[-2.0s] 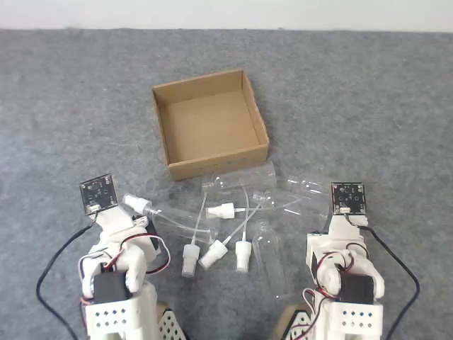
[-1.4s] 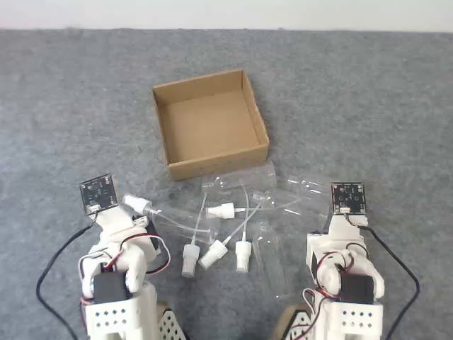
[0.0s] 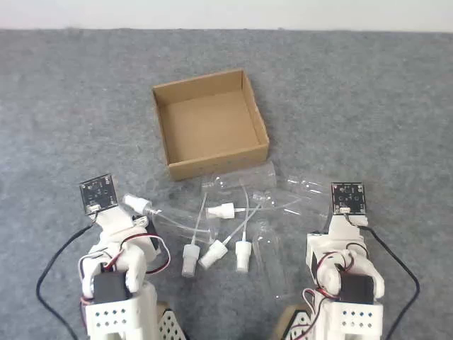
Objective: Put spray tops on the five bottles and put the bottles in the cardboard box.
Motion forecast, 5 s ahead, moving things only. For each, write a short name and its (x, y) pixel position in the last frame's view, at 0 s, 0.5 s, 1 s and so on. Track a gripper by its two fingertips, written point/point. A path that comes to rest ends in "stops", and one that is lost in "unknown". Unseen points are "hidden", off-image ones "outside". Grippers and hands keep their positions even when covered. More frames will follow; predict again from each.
right gripper: (316, 235)/(325, 235) (314, 235)/(323, 235) (314, 235)/(322, 235) (305, 234)/(314, 233) (308, 217)/(318, 216) (320, 179)/(330, 178) (331, 178)/(342, 176) (315, 196)/(336, 186) (302, 210)/(328, 191) (290, 211)/(317, 190) (279, 210)/(305, 188)

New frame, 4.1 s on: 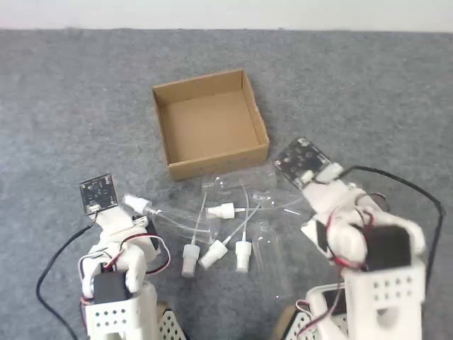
clear plastic bottle: (241, 178) (241, 178) (241, 178) (241, 178) (241, 178) (241, 179) (241, 181) (242, 184) stops
right gripper: (299, 212)/(327, 191) (288, 211)/(315, 189) (276, 209)/(303, 187) (270, 210)/(295, 187) (272, 214)/(294, 188) (274, 216)/(293, 189) (277, 218)/(293, 190) (279, 219)/(292, 191) (273, 215)/(290, 189) (266, 210)/(288, 187) (260, 205)/(286, 183)

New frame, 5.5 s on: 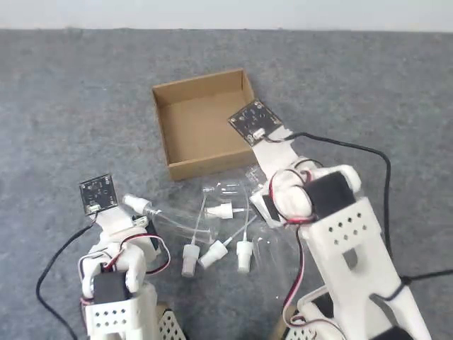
clear plastic bottle: (277, 196) (273, 190) (269, 186) (274, 186) (283, 184) stops
left gripper: (133, 231)/(139, 229) (133, 231)/(139, 229) (133, 231)/(139, 229) (133, 231)/(139, 229) (133, 231)/(139, 229) (133, 230)/(139, 228) (133, 227)/(139, 225) (118, 195)/(123, 194) (107, 188)/(112, 188) (105, 187)/(109, 186) (113, 205)/(118, 203)
right gripper: (256, 200)/(284, 178) (246, 188)/(279, 169) (242, 182)/(276, 165) (249, 183)/(283, 168) (260, 182)/(295, 168) stops

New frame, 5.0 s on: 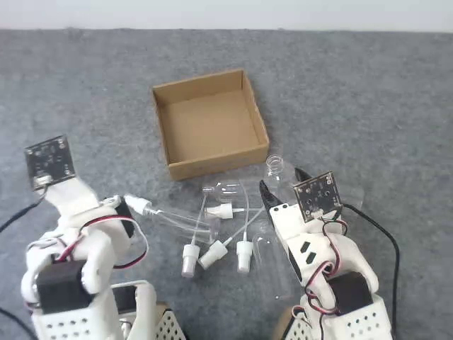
clear plastic bottle: (184, 222) (184, 222) (184, 222) (184, 222) (184, 222) (184, 222) (184, 222) (179, 222) (174, 222) (172, 216) (182, 207)
white spray top with tube: (154, 212) (154, 212) (154, 212) (154, 212) (154, 212) (154, 212) (154, 212) (149, 205) (144, 197) (141, 180) (138, 159)
white spray top with tube: (193, 246) (193, 246) (193, 246) (193, 246) (193, 246) (193, 246) (193, 246) (190, 251) (188, 257) (188, 261) (188, 261)
left gripper: (113, 205)/(118, 203) (115, 211)/(120, 208) (116, 214)/(125, 207) (117, 210)/(132, 198) (115, 210)/(136, 191) (121, 211)/(148, 187) (126, 211)/(153, 188) (125, 200)/(146, 182) (124, 188)/(138, 175) (124, 168)/(134, 159) (119, 147)/(129, 138)

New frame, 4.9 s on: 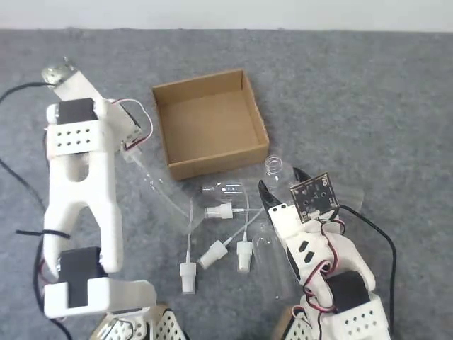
clear plastic bottle: (282, 186) (282, 186) (282, 186) (282, 186) (282, 186) (282, 186) (275, 188) (267, 188) (256, 190) (255, 193) (255, 200)
clear plastic bottle: (177, 205) (200, 218) (206, 223) stops
white spray top with tube: (138, 161) (136, 148) (132, 143) (128, 136) (123, 140) (123, 147) (125, 153) (137, 157) (134, 160) (134, 155) (150, 152)
left gripper: (120, 149)/(130, 141) (115, 137)/(126, 127) (109, 131)/(118, 120) (99, 120)/(107, 108) (84, 107)/(92, 94) (81, 112)/(91, 101) (81, 117)/(90, 109) (101, 123)/(110, 114) (95, 129)/(105, 120) (90, 127)/(101, 117) (107, 123)/(120, 115)
right gripper: (260, 180)/(294, 167) (260, 180)/(294, 167) (260, 180)/(294, 167) (260, 180)/(294, 167) (260, 180)/(294, 167) (260, 180)/(294, 167) (253, 183)/(287, 170) (245, 183)/(277, 168) (231, 186)/(263, 169) (233, 192)/(261, 172) (234, 200)/(261, 179)

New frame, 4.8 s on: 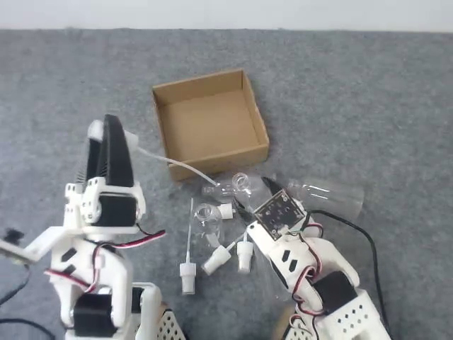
clear plastic bottle: (256, 198) (255, 203) (247, 208) (246, 209) (243, 211) stops
clear plastic bottle: (272, 261) (273, 266) (271, 271) stops
white spray top with tube: (141, 150) (163, 154) (168, 157) (170, 159) (171, 158) (175, 161) (188, 174) (197, 178) (202, 186) (209, 196) (219, 202)
left gripper: (96, 123)/(108, 114) (123, 123)/(138, 115) (130, 124)/(145, 117) (134, 125)/(149, 118) (136, 125)/(151, 118) (142, 127)/(156, 121) (161, 139)/(176, 133) (175, 144)/(190, 139) (186, 148)/(199, 146) (202, 157)/(212, 159) (215, 167)/(234, 173)
right gripper: (234, 197)/(262, 177) (234, 205)/(260, 183) (226, 210)/(251, 188) (224, 212)/(250, 188) (221, 215)/(247, 190) stops

